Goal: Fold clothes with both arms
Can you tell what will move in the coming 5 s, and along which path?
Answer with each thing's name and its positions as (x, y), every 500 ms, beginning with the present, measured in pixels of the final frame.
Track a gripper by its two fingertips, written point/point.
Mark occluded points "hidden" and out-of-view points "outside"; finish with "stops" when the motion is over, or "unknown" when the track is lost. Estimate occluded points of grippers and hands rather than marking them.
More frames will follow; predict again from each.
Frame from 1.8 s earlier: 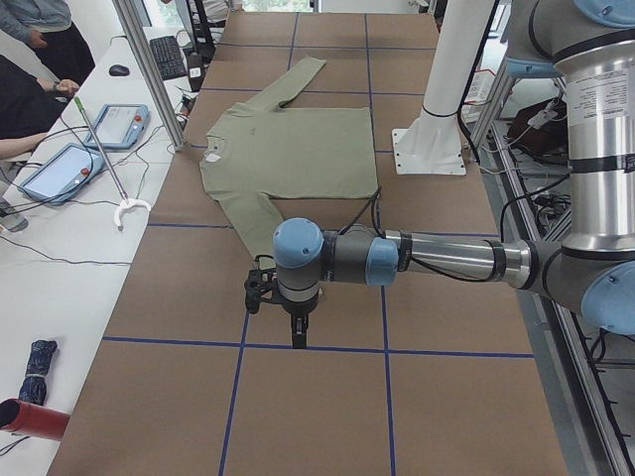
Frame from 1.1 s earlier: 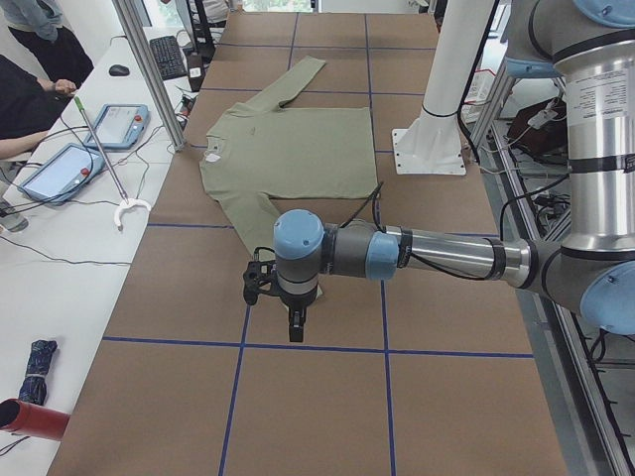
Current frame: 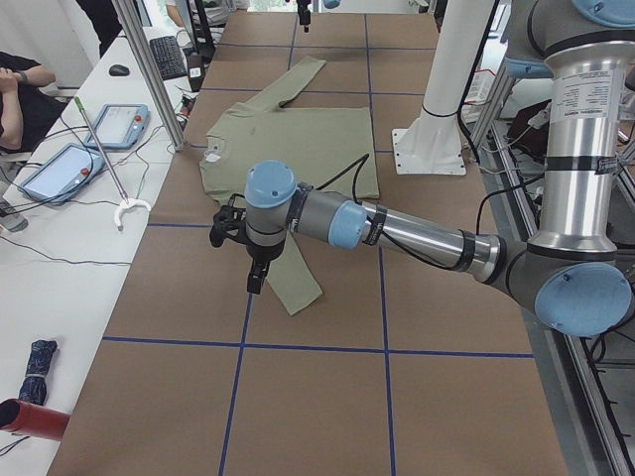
robot's right gripper: (306, 35)/(301, 29) (308, 50)/(303, 44) (310, 59)/(306, 51) (316, 61)/(313, 53) (317, 63)/(314, 55) (318, 64)/(315, 57) (318, 65)/(315, 58) (318, 65)/(315, 59) (316, 63)/(315, 59) stops

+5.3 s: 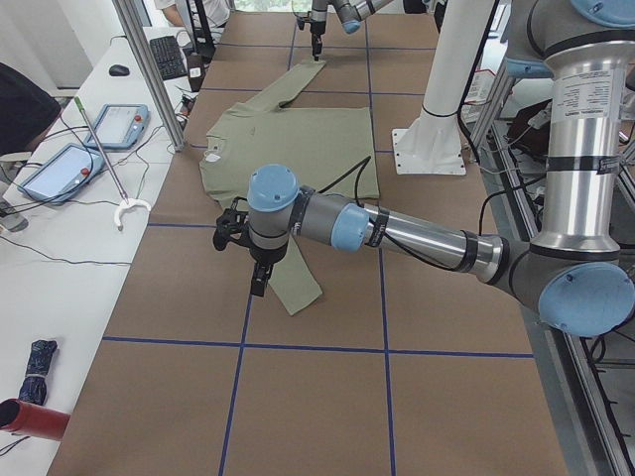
robot's right gripper: (315, 61)/(314, 58) (319, 64)/(316, 56) (320, 65)/(317, 57) (319, 64)/(317, 56) (319, 63)/(317, 56) (318, 61)/(317, 61) (315, 58)/(315, 58) (301, 53)/(301, 53) (285, 59)/(285, 59) (267, 71)/(267, 71) (268, 112)/(268, 112)

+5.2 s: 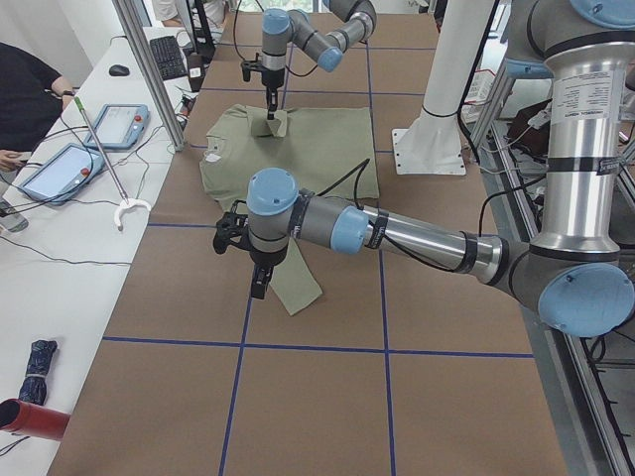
robot's left gripper: (261, 293)/(271, 261) (261, 293)/(271, 260) (261, 294)/(271, 261) (261, 294)/(271, 261) (259, 294)/(269, 261) (256, 289)/(266, 256) (255, 286)/(265, 253) (259, 277)/(266, 247) (284, 282)/(285, 253) (300, 300)/(296, 271) (310, 306)/(303, 279)
robot's right gripper: (270, 122)/(270, 121) (275, 139)/(275, 139) (283, 150)/(283, 150) (284, 152)/(284, 152) (285, 154)/(285, 153) (296, 163)/(295, 158) (296, 163)/(294, 151) (277, 139)/(279, 126) (274, 89)/(275, 76) (281, 51)/(279, 41) (286, 42)/(283, 32)

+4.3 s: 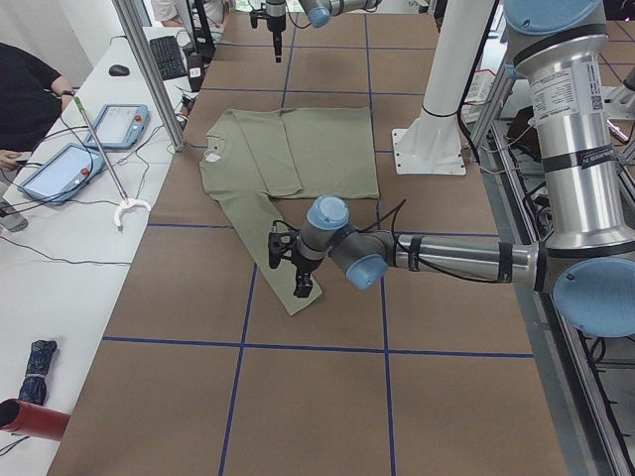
olive green long-sleeve shirt: (283, 170) (283, 170) (283, 170) (283, 170) (283, 170) (283, 170) (283, 170) (283, 168) (284, 165) (285, 160) (286, 156)
robot's left gripper: (297, 295)/(295, 266) (306, 305)/(300, 278) (315, 307)/(308, 281) (314, 311)/(307, 286) (315, 314)/(307, 290) (314, 311)/(309, 294) (312, 304)/(310, 297) (309, 287)/(309, 286) (299, 235)/(299, 235) (283, 171)/(283, 171) (282, 105)/(282, 105)
robot's right gripper: (279, 60)/(278, 49) (285, 42)/(282, 33) (286, 41)/(284, 31) (286, 41)/(283, 31) (286, 41)/(283, 31) (286, 40)/(283, 31) (287, 40)/(284, 31) (287, 40)/(284, 31) (292, 40)/(289, 30) (299, 39)/(297, 29) (301, 39)/(299, 29)

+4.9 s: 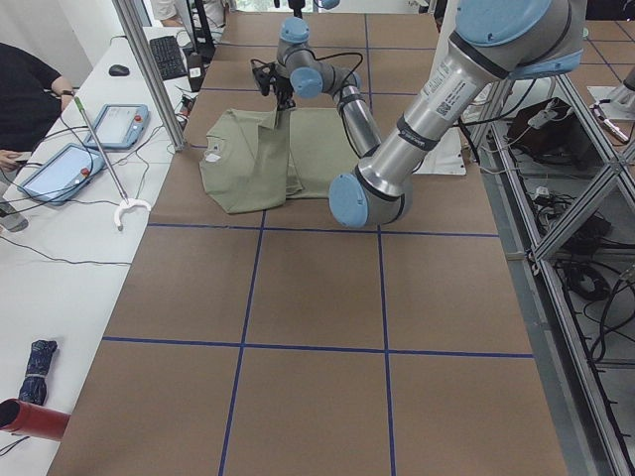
robot's left gripper: (278, 115)/(278, 115) (295, 93)/(295, 93) (293, 100)/(293, 99) (308, 96)/(303, 87) (308, 106)/(301, 87) (315, 132)/(311, 112) (325, 158)/(325, 138) (332, 168)/(333, 147) stops
robot's right gripper: (300, 39)/(298, 29) (301, 39)/(299, 30) (301, 39)/(299, 30) (300, 39)/(298, 30) (301, 39)/(299, 30) (306, 48)/(305, 39) (318, 74)/(318, 65) (345, 97)/(346, 87) (356, 110)/(356, 99) (363, 114)/(362, 103) (367, 116)/(366, 106)

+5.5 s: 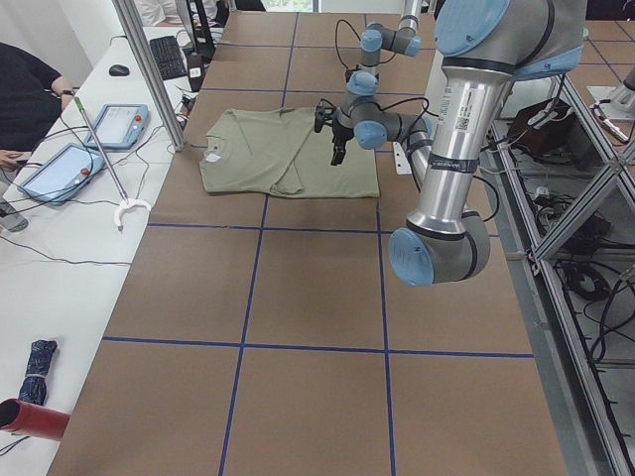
olive green long-sleeve shirt: (289, 153) (289, 152) (289, 152) (289, 152) (289, 152) (289, 152) (289, 152) (289, 152) (292, 150) (296, 147) (317, 144)
robot's left gripper: (333, 165)/(334, 144) (333, 165)/(334, 145) (348, 173)/(346, 152) (378, 187)/(372, 169) (379, 198)/(373, 183) (378, 200)/(372, 186) (379, 201)/(374, 189) (377, 195)/(376, 193) (375, 189)/(375, 188) (381, 176)/(381, 175) (404, 159)/(403, 158)
robot's right gripper: (368, 113)/(367, 111) (368, 111)/(367, 111) (366, 108)/(366, 108) (362, 106)/(362, 106) (359, 105)/(359, 105) (358, 105)/(358, 104) (358, 104)/(358, 104) (357, 104)/(357, 104) (357, 102)/(357, 101) (368, 95)/(368, 95) (387, 82)/(387, 82)

